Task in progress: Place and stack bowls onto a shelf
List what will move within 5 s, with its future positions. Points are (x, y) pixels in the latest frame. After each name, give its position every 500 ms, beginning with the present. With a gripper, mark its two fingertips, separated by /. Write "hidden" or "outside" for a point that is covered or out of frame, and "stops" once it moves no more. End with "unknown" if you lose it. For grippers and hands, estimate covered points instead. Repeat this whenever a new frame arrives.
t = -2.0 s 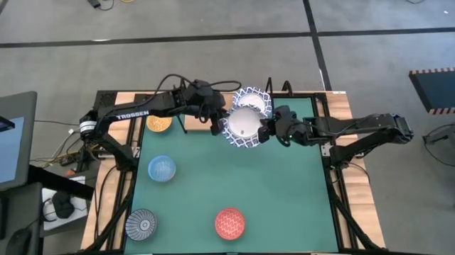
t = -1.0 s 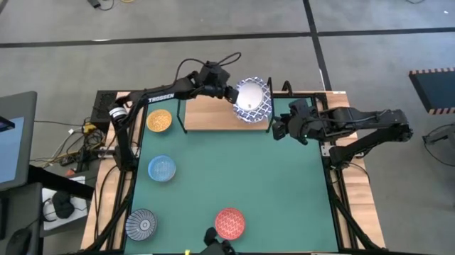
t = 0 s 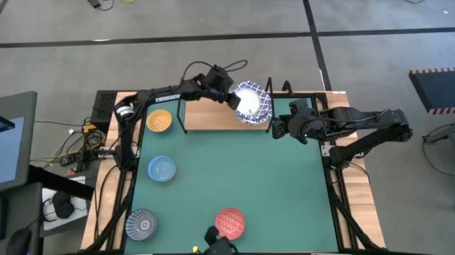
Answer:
red patterned bowl: (230, 224) (230, 224) (230, 224) (230, 224) (230, 224) (230, 224) (230, 224) (230, 221) (231, 213) (229, 188) (218, 155)
robot's left gripper: (234, 97)/(239, 99) (235, 83)/(239, 86) (230, 88)/(234, 92) (233, 99)/(236, 102) (227, 99)/(228, 101) (206, 108)/(207, 111) (196, 128)/(196, 131) (196, 136)/(197, 139) (193, 138)/(194, 141) (194, 138)/(195, 144) (206, 138)/(207, 145)
robot's right gripper: (273, 119)/(279, 117) (273, 120)/(278, 118) (273, 120)/(278, 118) (265, 122)/(270, 120) (251, 136)/(256, 133) (234, 163)/(238, 159) (229, 202)/(231, 196) (231, 215)/(232, 206) (233, 204)/(233, 204) (234, 176)/(234, 175) (224, 138)/(225, 137)

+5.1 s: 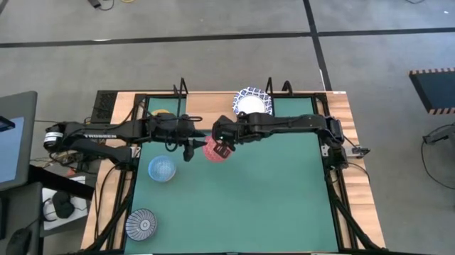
red patterned bowl: (216, 149) (216, 140) (210, 125) (208, 109) (209, 105) (206, 105) stops
robot's left gripper: (206, 136)/(207, 143) (208, 128)/(210, 132) (207, 120)/(207, 120) (196, 91)/(196, 92) (204, 95)/(204, 95) (201, 96)/(204, 98) (188, 81)/(193, 86) (158, 92)/(164, 94) (156, 103)/(162, 105) (159, 107)/(163, 110) (160, 110)/(162, 112)
robot's right gripper: (224, 135)/(225, 135) (222, 126)/(222, 125) (216, 128)/(216, 127) (215, 106)/(217, 103) (225, 109)/(227, 106) (226, 109)/(228, 106) stops

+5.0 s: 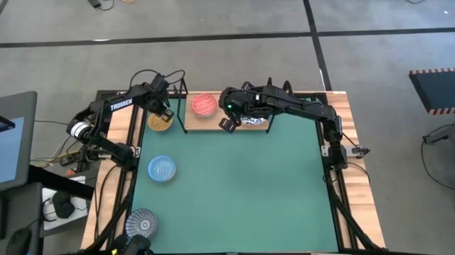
yellow patterned bowl: (160, 120) (167, 119) (158, 105) (173, 95) (188, 84) (199, 84) (204, 91) (204, 97) (205, 103) (205, 107) (204, 109)
robot's left gripper: (160, 110)/(162, 112) (160, 112)/(160, 113) (150, 96)/(150, 96) (150, 70)/(150, 70) (180, 68)/(180, 68) (189, 71)/(189, 71) (189, 73)/(190, 73) (184, 80)/(187, 83) (184, 90)/(187, 93) (180, 96)/(183, 99) (173, 107)/(176, 110)
robot's right gripper: (229, 108)/(231, 105) (229, 108)/(231, 105) (227, 106)/(229, 103) (211, 94)/(213, 91) (200, 81)/(206, 71) (204, 79)/(208, 75) (210, 75)/(211, 75) (211, 94)/(212, 93) (212, 95)/(214, 94) (208, 100)/(211, 98) (210, 103)/(213, 101)

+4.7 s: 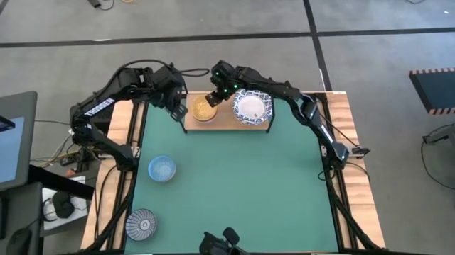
light blue bowl: (162, 169) (162, 169) (162, 169) (162, 169) (162, 169) (165, 167) (171, 157) (183, 132) (192, 125) (201, 119) (205, 115)
robot's left gripper: (175, 100)/(178, 103) (174, 110)/(177, 113) (178, 121)/(180, 124) (164, 143)/(166, 145) (159, 157)/(161, 159) (156, 159)/(159, 162) (167, 150)/(167, 150) (176, 121)/(176, 121) (188, 116)/(188, 116) (195, 113)/(197, 116) (191, 109)/(193, 113)
robot's right gripper: (210, 102)/(214, 100) (212, 104)/(215, 103) (214, 107)/(217, 105) (208, 94)/(211, 90) (208, 102)/(212, 98) (207, 106)/(211, 102) (204, 117)/(208, 113) (194, 126)/(195, 118) (202, 121)/(205, 112) (209, 113)/(209, 111) (211, 90)/(212, 89)

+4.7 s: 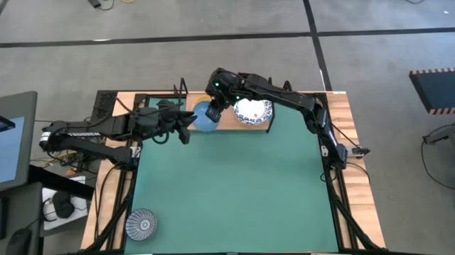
robot's left gripper: (195, 112)/(197, 115) (190, 110)/(193, 113) (189, 112)/(192, 115) (188, 114)/(191, 117) (185, 123)/(188, 125) (184, 127)/(187, 129) stops
robot's right gripper: (210, 107)/(210, 106) (213, 91)/(214, 90) (213, 102)/(214, 101) (213, 106)/(216, 104) (210, 105)/(216, 101) (207, 101)/(213, 96) (209, 108)/(213, 103) (208, 119)/(212, 112) (209, 121)/(212, 115) (211, 125)/(214, 119) (212, 122)/(216, 116)

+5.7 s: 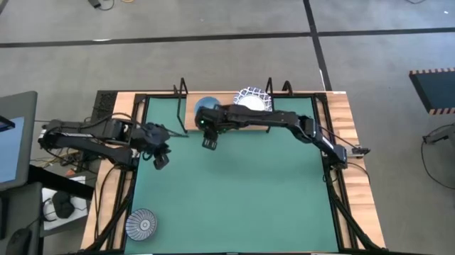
light blue bowl: (207, 109) (207, 109) (207, 102) stops
gray striped bowl: (141, 225) (141, 225) (141, 225) (141, 225) (141, 225) (140, 226) (140, 228) (137, 230) (152, 208) (180, 176) (193, 149)
robot's left gripper: (170, 147)/(171, 151) (168, 157)/(169, 161) (168, 157)/(169, 161) (157, 180)/(157, 183) (152, 202)/(152, 205) (151, 213)/(150, 216) (149, 213)/(148, 216) (141, 218)/(140, 222) (151, 205)/(151, 205) (179, 157)/(179, 157) (187, 122)/(187, 122)
robot's right gripper: (207, 135)/(209, 128) (206, 131)/(208, 125) (209, 121)/(212, 116) (205, 145)/(208, 139) (202, 144)/(205, 137) (201, 144)/(204, 137) (201, 148)/(204, 140) (202, 148)/(205, 141) (208, 144)/(212, 137) (213, 124)/(217, 117) (218, 115)/(223, 107)

